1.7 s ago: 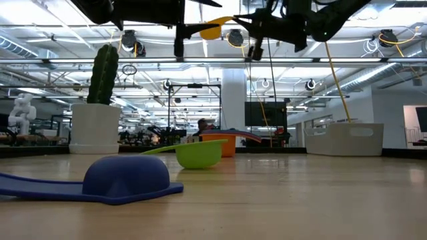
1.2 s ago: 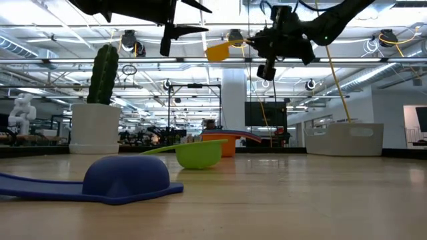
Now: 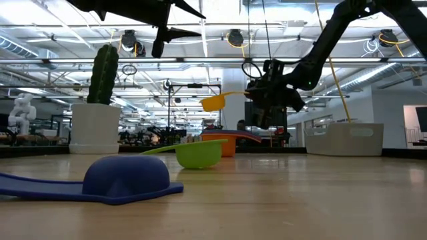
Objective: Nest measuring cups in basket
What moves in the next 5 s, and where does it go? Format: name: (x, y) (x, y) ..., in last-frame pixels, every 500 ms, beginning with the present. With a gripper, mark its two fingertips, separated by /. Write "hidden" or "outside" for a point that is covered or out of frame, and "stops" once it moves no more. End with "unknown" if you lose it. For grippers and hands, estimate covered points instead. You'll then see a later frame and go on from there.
yellow measuring cup: (220, 101) (221, 109) (223, 117) (225, 124) (225, 126) (226, 133) stops
robot's left gripper: (202, 34)/(206, 18) (202, 34)/(206, 18) (202, 34)/(206, 18) (202, 34)/(206, 18) (202, 34)/(206, 18) (203, 30)/(207, 14) (204, 27)/(207, 10) (205, 22)/(208, 5) (205, 22)/(208, 5) (205, 16)/outside (183, 30)/(187, 7)
robot's right gripper: (245, 92)/(245, 92) (259, 109)/(259, 109) (251, 115)/(251, 115) (251, 116)/(250, 119) (247, 111)/(247, 120) (249, 104)/(252, 111) (246, 107)/(251, 112) (251, 137)/(251, 138) (252, 142)/(253, 142) (255, 129)/(255, 129) (257, 73)/(257, 73)

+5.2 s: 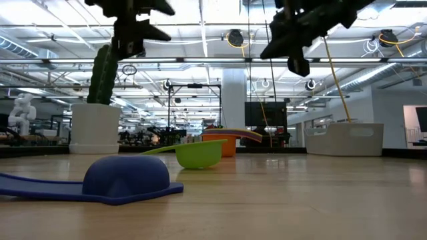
green measuring cup: (191, 153) (191, 153) (191, 153) (191, 153) (191, 153) (185, 149) (193, 113) (201, 54) (199, 10) hidden hidden
robot's left gripper: (170, 40)/(173, 16) (159, 86)/(163, 53) (163, 123)/(159, 105) (169, 134)/(150, 120) (165, 163)/(150, 156) (171, 164)/(165, 158) (175, 153)/(174, 152) (211, 50)/(212, 49) (206, 1)/(206, 1) outside outside
robot's right gripper: (261, 58)/(261, 58) (254, 34)/(254, 35) (254, 33)/(254, 34) (255, 28)/(255, 29) (256, 22)/(256, 22) (257, 17)/(257, 18) (257, 16)/(257, 17) (245, 2)/(245, 3) outside outside outside

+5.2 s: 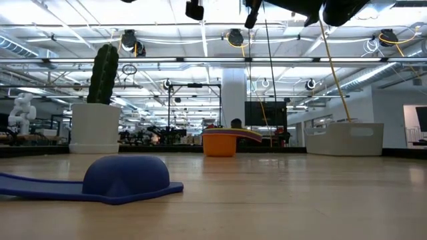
green measuring cup: hidden hidden hidden hidden hidden (223, 8) (224, 38) (218, 75) (224, 100) (225, 111) (225, 119)
robot's left gripper: outside outside outside outside outside (215, 8)/outside (197, 25)/(203, 12) (196, 28)/(201, 16) (190, 35)/(196, 23) (190, 37)/(196, 26) (190, 38)/(196, 27)
robot's right gripper: outside outside outside outside outside outside (248, 25)/(248, 25) (242, 65)/(242, 65) (246, 90)/(246, 90) (252, 103)/(252, 103) (250, 113)/(250, 114)

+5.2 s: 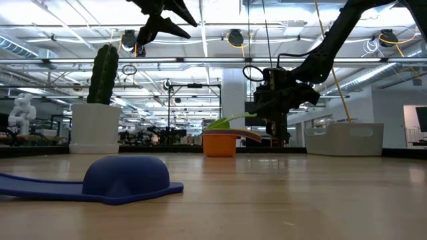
green measuring cup: (225, 122) (225, 127) (225, 132) stops
dark blue measuring cup: (97, 182) (97, 182) (97, 182) (97, 182) (97, 182) (98, 182) (101, 182) (105, 181) (135, 167) (198, 89) (206, 24)
robot's left gripper: (190, 37)/(196, 27) (190, 38)/(196, 27) (177, 45)/(183, 34) (138, 50)/(143, 35) (71, 51)/(41, 22) (7, 97)/outside (21, 158)/outside (45, 155)/outside (19, 169)/(9, 174) (151, 65)/(151, 65) (188, 5)/(188, 5)
robot's right gripper: (250, 113)/(250, 115) (248, 117)/(249, 124) (247, 107)/(250, 117) (245, 68)/(247, 79) (238, 47)/(240, 60) (236, 30)/(238, 46) (236, 28)/(238, 45) (237, 24)/(238, 42) (236, 24)/(238, 42) (235, 19)/(237, 37) outside/(243, 10)

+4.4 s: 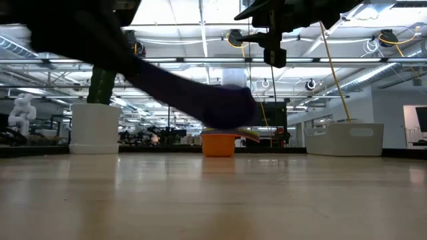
dark blue measuring cup: (197, 97) (205, 30) (213, 3) hidden hidden hidden hidden (246, 0) (239, 0) (236, 0) (235, 1)
robot's left gripper: (138, 72)/(137, 73) (184, 14)/(184, 14) outside outside outside outside outside (214, 2)/outside (220, 12)/outside (231, 15)/outside (237, 1)/outside
robot's right gripper: (235, 21)/(237, 39) outside/(241, 13) outside outside outside outside outside outside outside outside outside

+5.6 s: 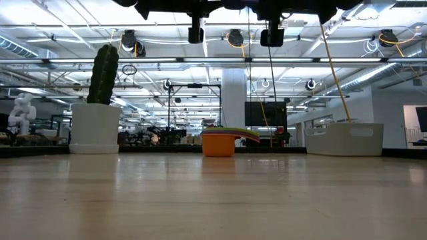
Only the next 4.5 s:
dark blue measuring cup: (234, 1) (225, 6) (219, 3) (219, 0) hidden hidden (230, 6) (226, 38) (220, 79) (224, 109)
robot's left gripper: outside (221, 5)/(221, 5) outside outside outside outside (215, 3)/outside (199, 19)/outside (202, 20)/outside (205, 17)/outside
robot's right gripper: outside outside/(234, 11) outside/(239, 13) outside/(243, 9) outside/(247, 1) outside outside (246, 28)/(246, 28) (236, 66)/(236, 66) (238, 89)/(238, 89)

